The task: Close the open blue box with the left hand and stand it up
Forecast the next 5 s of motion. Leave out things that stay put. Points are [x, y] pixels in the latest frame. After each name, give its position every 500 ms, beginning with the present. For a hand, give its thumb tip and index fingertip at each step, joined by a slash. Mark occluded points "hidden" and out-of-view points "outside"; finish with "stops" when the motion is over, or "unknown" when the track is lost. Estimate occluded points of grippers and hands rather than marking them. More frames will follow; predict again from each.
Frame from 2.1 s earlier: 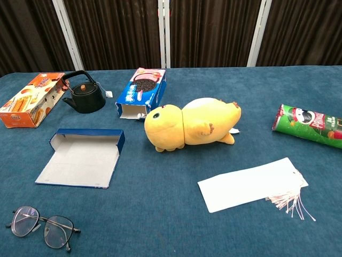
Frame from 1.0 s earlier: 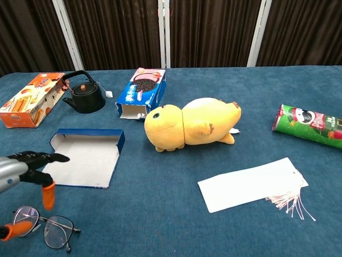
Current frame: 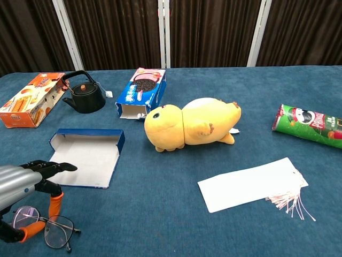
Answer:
thin-framed eyeglasses: [43, 228] [45, 225] [56, 180] [75, 150] [84, 145] [85, 146] [86, 145] stops
left robot hand: [44, 223]/[53, 221] [44, 220]/[48, 221] [51, 177]/[54, 175] [72, 148]/[74, 148] [79, 146]/[87, 134] [75, 152]/[97, 97] [73, 155]/[96, 104] [73, 148]/[93, 97] [61, 163]/[85, 123] [61, 181]/[86, 151] [69, 188]/[92, 160]

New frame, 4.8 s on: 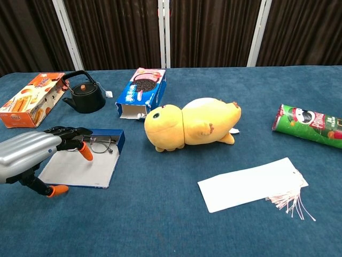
thin-framed eyeglasses: [87, 143] [87, 143] [88, 143] [90, 139] [93, 137] [95, 149] [80, 165] hidden hidden hidden hidden
blue glasses box: [83, 155] [83, 155] [83, 155] [85, 150] [88, 141] [89, 150] [78, 164] [72, 174] [77, 174] [78, 173] [76, 175]
left robot hand: [68, 188]/[91, 160] [70, 187]/[92, 160] [71, 187]/[91, 163] [72, 179]/[89, 159] [74, 150]/[90, 143] [75, 153]/[83, 149] [61, 158]/[68, 157] [60, 161]/[69, 161] [66, 164]/[89, 123] [60, 178]/[97, 126] [62, 188]/[92, 157]

